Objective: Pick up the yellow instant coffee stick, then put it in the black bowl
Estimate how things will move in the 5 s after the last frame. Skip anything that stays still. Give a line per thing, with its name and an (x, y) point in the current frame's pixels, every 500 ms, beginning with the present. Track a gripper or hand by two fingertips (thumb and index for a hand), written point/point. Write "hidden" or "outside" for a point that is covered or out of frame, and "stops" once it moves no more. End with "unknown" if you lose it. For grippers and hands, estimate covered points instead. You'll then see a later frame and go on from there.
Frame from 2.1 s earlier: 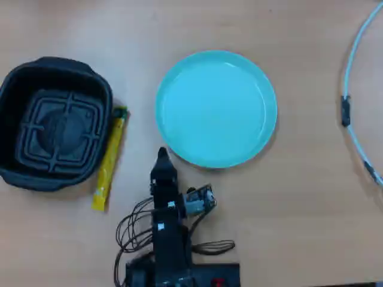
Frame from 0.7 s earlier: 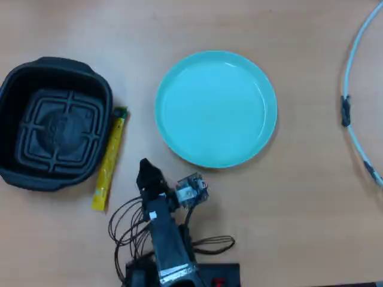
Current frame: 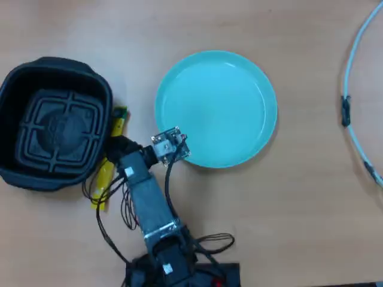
yellow instant coffee stick: (110, 158) (110, 158) (110, 158) (110, 158) (110, 158) (111, 159) (118, 163) (124, 169) (121, 163) (99, 150) (62, 143)
black square bowl: (53, 124) (53, 124) (51, 123) (48, 122) (44, 120) stops
gripper: (105, 143)/(137, 161) (107, 153)/(141, 165) (102, 155)/(136, 165) (89, 159)/(123, 165) (91, 157)/(122, 166) (101, 163)/(119, 169) (115, 169)/(115, 170) (125, 174)/(125, 175) (120, 164)/(121, 165) (95, 149)/(95, 149) (53, 140)/(53, 140)

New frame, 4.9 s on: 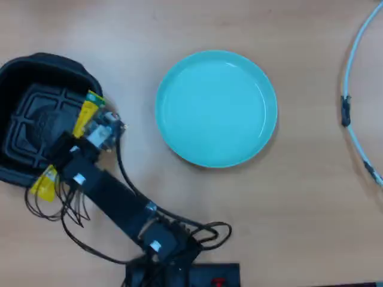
yellow instant coffee stick: (68, 145) (39, 133) (32, 133) (35, 138) (36, 138) (37, 132) (43, 130) (46, 129) (48, 129) (54, 130) (54, 130)
black square bowl: (42, 120) (42, 120) (42, 120) (42, 120) (42, 120) (42, 120) (42, 120) (42, 120) (44, 120) (50, 121) (50, 121)
gripper: (62, 144)/(63, 144) (28, 131)/(29, 131) (16, 130)/(17, 131) (19, 138)/(20, 138) (18, 139)/(24, 140) (13, 145)/(37, 149) (27, 144)/(52, 148) (7, 131)/(44, 139) (39, 113)/(71, 126) (65, 99)/(93, 118) (96, 127)/(118, 145)

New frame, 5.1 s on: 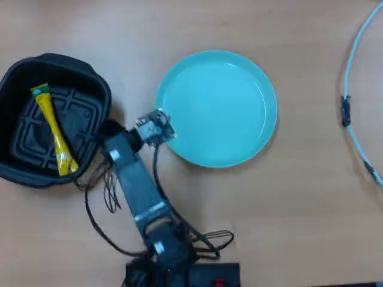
yellow instant coffee stick: (54, 130) (54, 130) (54, 130) (54, 130) (54, 130) (54, 130) (53, 159) (53, 180) (53, 181) (71, 167) (101, 144)
black square bowl: (50, 121) (50, 121) (50, 121) (50, 121) (50, 121) (50, 121) (47, 151) (45, 173) (44, 175) (64, 160) (98, 135)
turquoise round plate: (216, 109) (216, 109) (216, 109) (216, 109) (216, 109) (216, 109) (216, 109) (216, 109) (173, 69) (127, 41) (96, 40)
human hand: outside outside outside outside outside outside (0, 214)/(24, 209) (49, 145)/(85, 156) (55, 55)/(100, 84) (52, 40)/(93, 66) (75, 64)/(109, 76)
gripper: (102, 128)/(124, 147) (141, 141)/(152, 163) (165, 177)/(166, 180) (169, 176)/(169, 178) (168, 180)/(168, 182) stops

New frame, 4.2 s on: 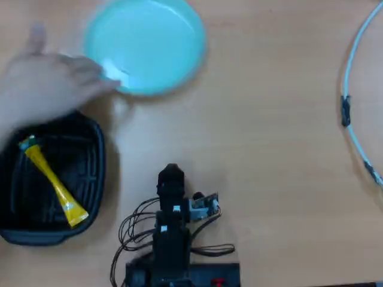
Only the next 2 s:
yellow instant coffee stick: (53, 181) (83, 158) (113, 134) (142, 111) (64, 138)
black square bowl: (44, 175) (78, 150) (111, 126) (145, 101) (154, 93)
turquoise round plate: (145, 42) (114, 40) (84, 39) (54, 38) (54, 38)
human hand: (38, 25)/(83, 60) (61, 49)/(99, 70) (84, 73)/(116, 80) (108, 97)/(132, 90) (43, 116)/(60, 114)

